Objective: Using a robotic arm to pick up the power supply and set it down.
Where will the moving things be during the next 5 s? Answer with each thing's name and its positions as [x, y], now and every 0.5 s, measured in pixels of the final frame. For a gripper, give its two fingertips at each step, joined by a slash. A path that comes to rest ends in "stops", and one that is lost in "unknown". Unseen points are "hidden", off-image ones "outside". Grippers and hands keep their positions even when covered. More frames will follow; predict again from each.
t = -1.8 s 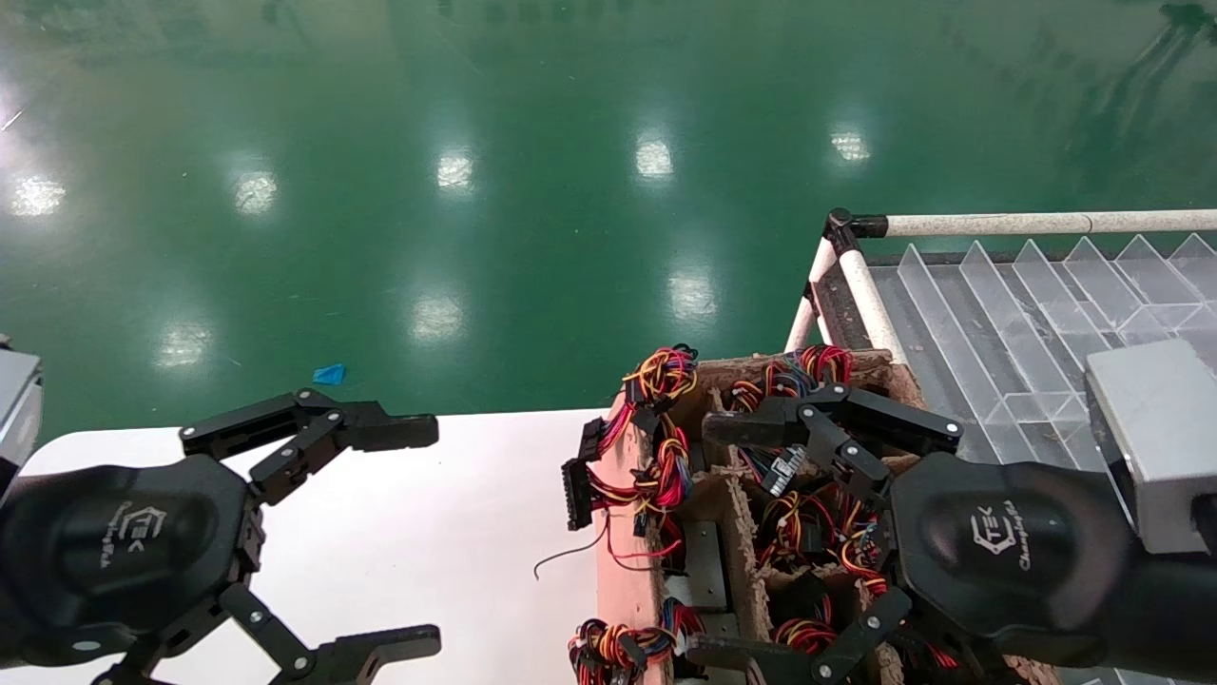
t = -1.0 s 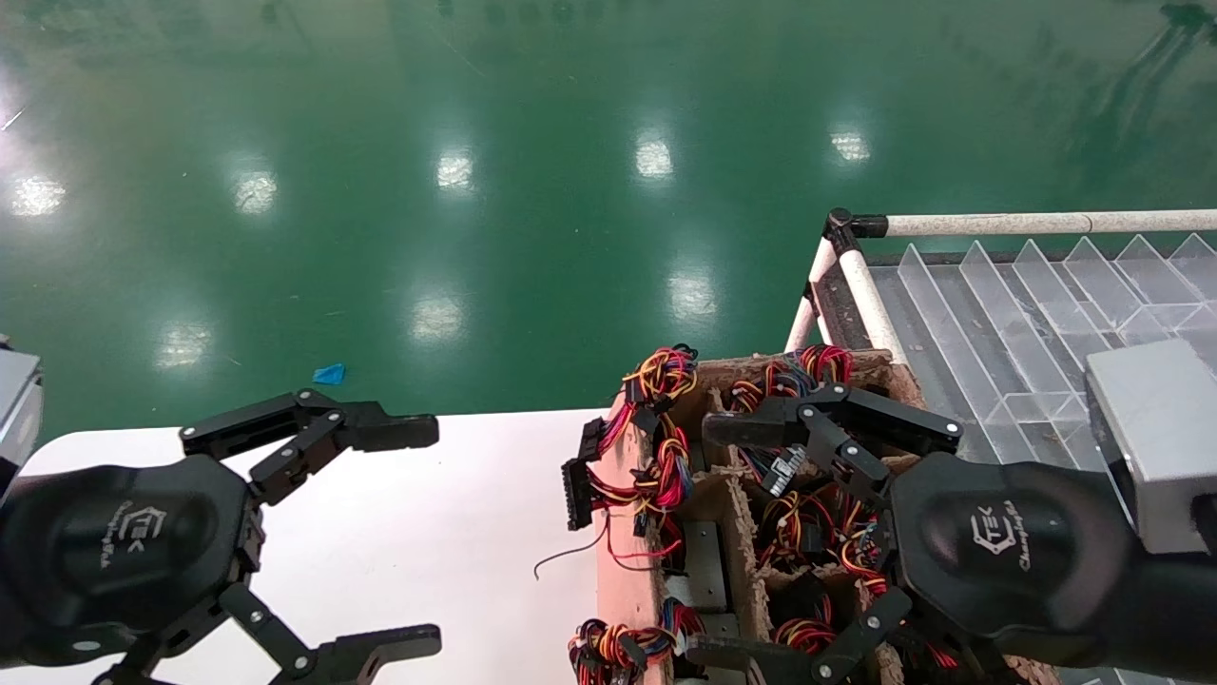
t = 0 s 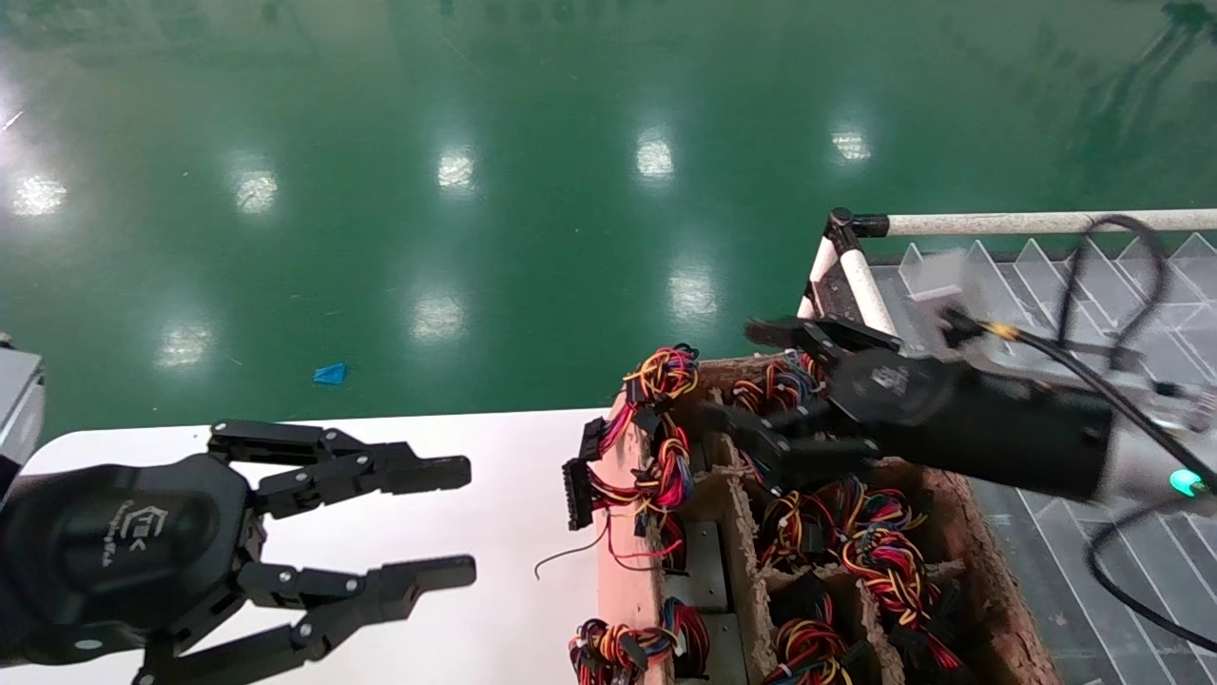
grey power supply with coloured cables: [681, 434] [681, 434] [681, 434] [681, 434] [690, 403] [713, 329] [800, 223] [973, 169] [1090, 187] [1031, 213] [987, 212]
robot's left gripper: [462, 586]/[461, 474] [472, 544]/[471, 509] [473, 531]/[473, 521] stops
robot's right gripper: [715, 412]/[749, 345] [666, 399]/[700, 350] [662, 402]/[685, 370] [666, 398]/[676, 383] [696, 309]/[702, 296] [754, 133]/[759, 115] outside outside outside [1145, 19]/[1159, 7] [1066, 24]/[1079, 13]

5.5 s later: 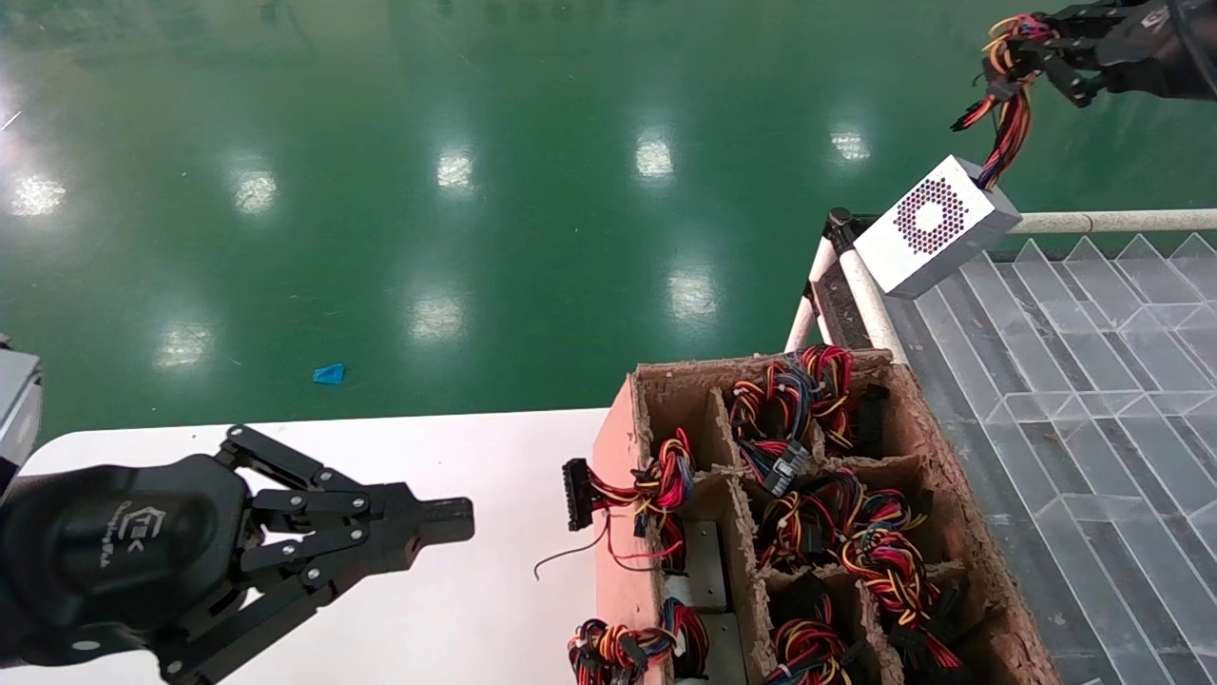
grey power supply with coloured cables: [943, 211] [930, 217] [917, 223] [906, 229] stops
robot's left gripper: [473, 531]/[473, 521] [473, 531]/[473, 521] [473, 531]/[473, 521] [473, 531]/[473, 521] [473, 531]/[473, 521] [473, 531]/[473, 521] [473, 531]/[473, 521] [473, 532]/[473, 520] [471, 553]/[470, 501] [458, 598]/[457, 465] [439, 634]/[440, 442]
robot's right gripper: [1051, 43]/[1063, 33] [1062, 57]/[1074, 47] [983, 69]/[993, 60] [924, 81]/[934, 73] [894, 98]/[904, 89] [893, 76]/[914, 57] [867, 78]/[913, 33] [818, 131]/[876, 74] [776, 217]/[828, 147] [737, 391]/[770, 286] [727, 657]/[731, 475]

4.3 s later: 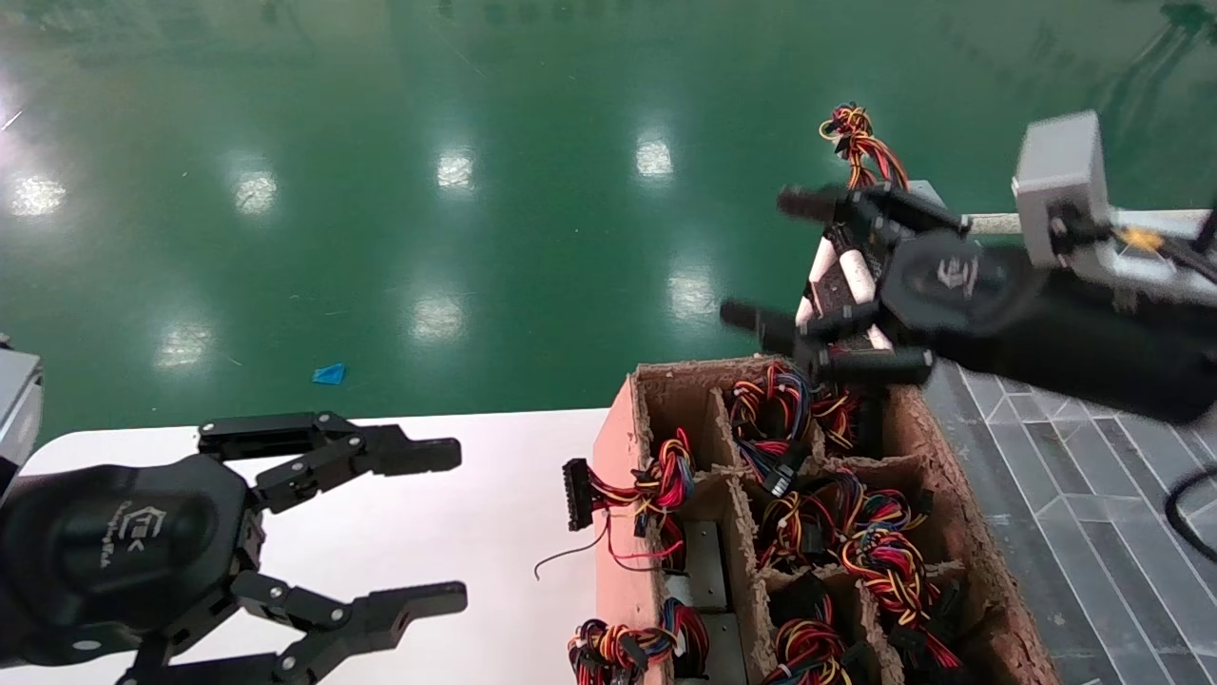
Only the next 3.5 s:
robot's left gripper: [465, 578]/[464, 480] [445, 623]/[445, 448] [434, 640]/[436, 438] stops
robot's right gripper: [752, 305]/[794, 219] [726, 569]/[739, 415] [728, 663]/[731, 479] [727, 631]/[734, 457] [727, 621]/[734, 452] stops

